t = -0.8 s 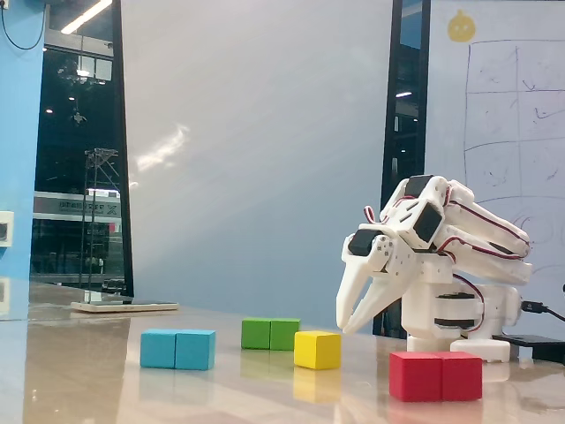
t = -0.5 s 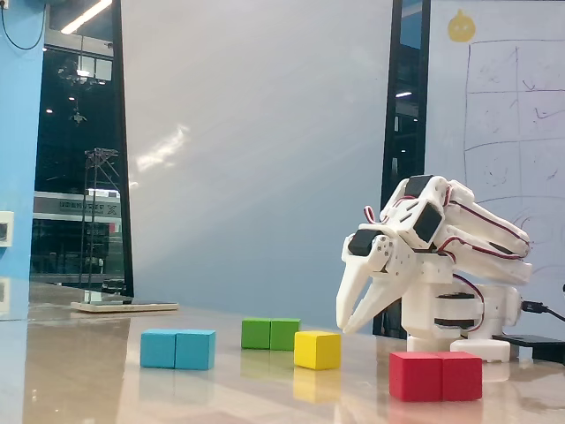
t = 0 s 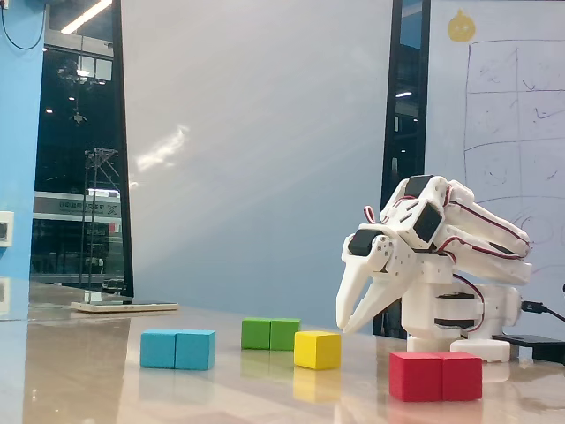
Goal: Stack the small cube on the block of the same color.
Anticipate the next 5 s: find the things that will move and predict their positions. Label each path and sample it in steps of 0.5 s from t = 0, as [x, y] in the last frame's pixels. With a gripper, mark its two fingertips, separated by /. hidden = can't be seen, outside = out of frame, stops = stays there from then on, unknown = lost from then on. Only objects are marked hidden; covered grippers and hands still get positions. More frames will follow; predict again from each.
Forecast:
gripper: [342, 321]/[342, 321] [342, 321]/[342, 321] [342, 321]/[342, 321] [342, 321]/[342, 321] [330, 238]/[330, 238] [297, 212]/[297, 212] [318, 272]/[318, 272] [317, 272]/[317, 272] [288, 271]/[288, 271] [351, 276]/[351, 276] [291, 272]/[291, 272]

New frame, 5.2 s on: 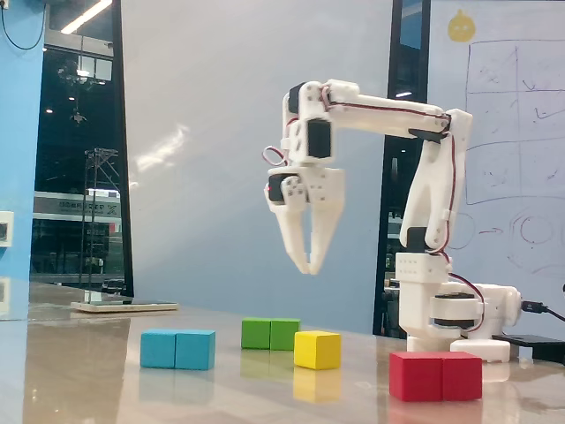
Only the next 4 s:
gripper: [299, 272]/[299, 272] [335, 277]/[335, 277] [304, 264]/[304, 264] [321, 292]/[321, 292] [329, 316]/[329, 316] [333, 308]/[333, 308] [346, 326]/[346, 326] stops

